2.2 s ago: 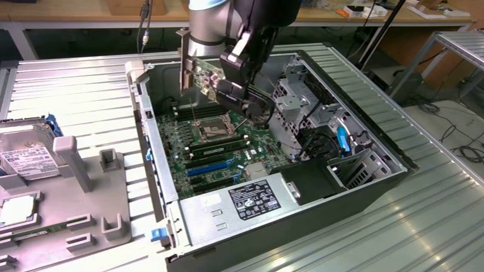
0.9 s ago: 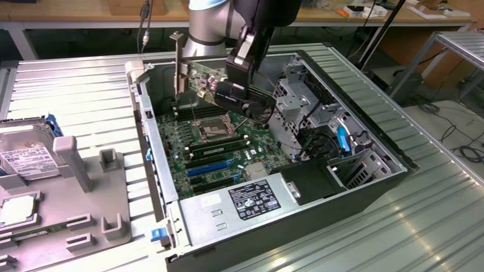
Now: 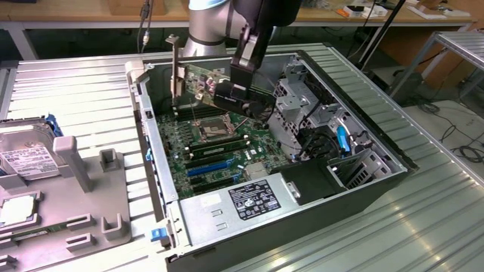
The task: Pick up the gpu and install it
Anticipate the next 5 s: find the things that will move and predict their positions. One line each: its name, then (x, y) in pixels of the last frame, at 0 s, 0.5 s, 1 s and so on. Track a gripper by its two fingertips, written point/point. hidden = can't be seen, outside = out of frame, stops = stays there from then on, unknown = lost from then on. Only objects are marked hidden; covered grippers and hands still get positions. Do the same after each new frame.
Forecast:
graphics card with black cooler: (222, 91) (222, 91) (221, 92) (221, 93) (220, 94) (220, 95) (219, 96) (219, 97) (219, 98) stops

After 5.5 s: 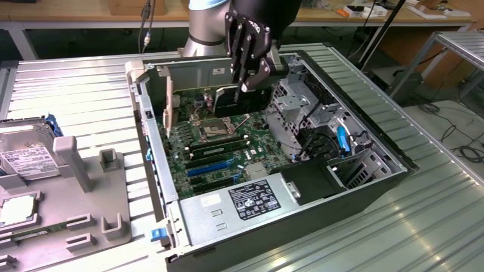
graphics card with black cooler: (217, 103) (218, 103) (220, 104) (221, 105) (222, 105) (222, 107) (222, 108) (221, 110) (221, 112) stops
gripper: (235, 90)/(240, 98) (237, 91)/(241, 98) (239, 91)/(243, 99) (240, 92)/(245, 100) (241, 92)/(245, 100) (240, 93)/(244, 101) (240, 95)/(244, 103) (240, 97)/(243, 105) (239, 99)/(243, 106) stops

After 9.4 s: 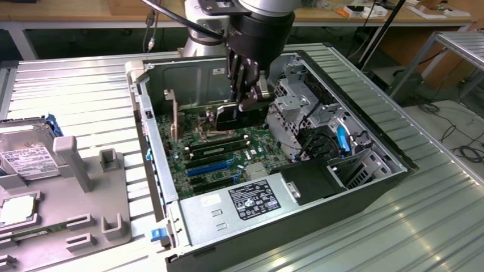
graphics card with black cooler: (219, 120) (219, 122) (219, 123) (219, 125) (218, 127) (218, 128) (218, 130) (218, 131) (218, 133) stops
gripper: (236, 107)/(239, 115) (236, 109)/(239, 116) (236, 111)/(239, 118) (235, 112)/(239, 120) (235, 114)/(238, 122) (235, 116)/(238, 124) (235, 118)/(237, 125) (234, 119)/(237, 127) (234, 121)/(237, 129) stops

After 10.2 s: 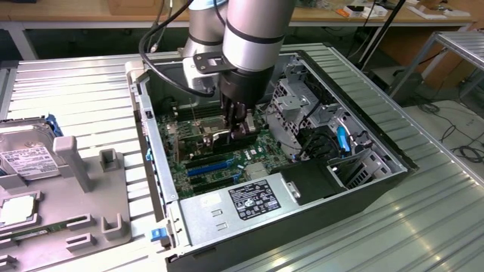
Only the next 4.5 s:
graphics card with black cooler: (215, 144) (214, 145) (212, 147) (210, 150) (209, 151) (208, 153) (208, 153) stops
gripper: (229, 132)/(232, 139) (227, 134)/(230, 141) (226, 136)/(229, 143) (224, 139)/(227, 146) (223, 141)/(226, 148) (222, 142)/(225, 149) (222, 143)/(225, 150) stops

